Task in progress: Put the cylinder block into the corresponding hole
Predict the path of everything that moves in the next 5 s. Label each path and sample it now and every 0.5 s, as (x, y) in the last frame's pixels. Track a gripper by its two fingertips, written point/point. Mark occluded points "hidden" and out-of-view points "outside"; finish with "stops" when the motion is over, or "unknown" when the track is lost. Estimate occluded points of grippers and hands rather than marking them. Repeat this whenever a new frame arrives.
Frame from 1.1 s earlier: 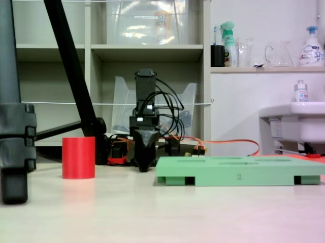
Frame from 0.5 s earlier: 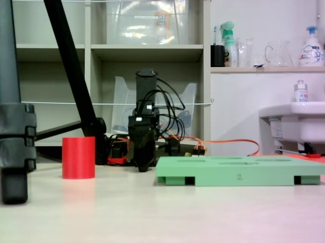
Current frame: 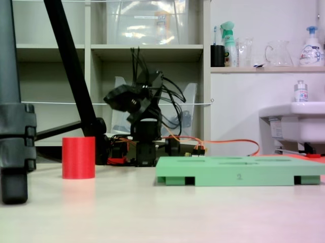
red cylinder block: (79, 157) (79, 157) (79, 157) (79, 157) (79, 157) (102, 146) (158, 118) (216, 114) (222, 135) (227, 146) (226, 149)
gripper: (111, 104)/(126, 117) (108, 109)/(130, 119) (90, 129)/(123, 132) (70, 153)/(102, 155) (56, 151)/(88, 153) (63, 150)/(91, 152) (127, 112)/(157, 112) (214, 107)/(231, 106) (222, 136)/(237, 134) (230, 144)/(244, 141) (219, 147)/(236, 147)

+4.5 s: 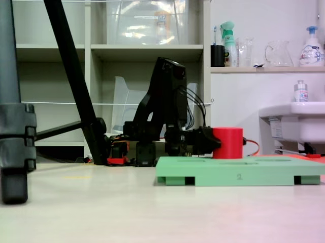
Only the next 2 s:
red cylinder block: (227, 146) (226, 149) (226, 152) (227, 154) (227, 155)
gripper: (230, 144)/(244, 141) (219, 147)/(236, 147) (185, 96)/(206, 106) (138, 84)/(144, 106) (134, 133)/(137, 153)

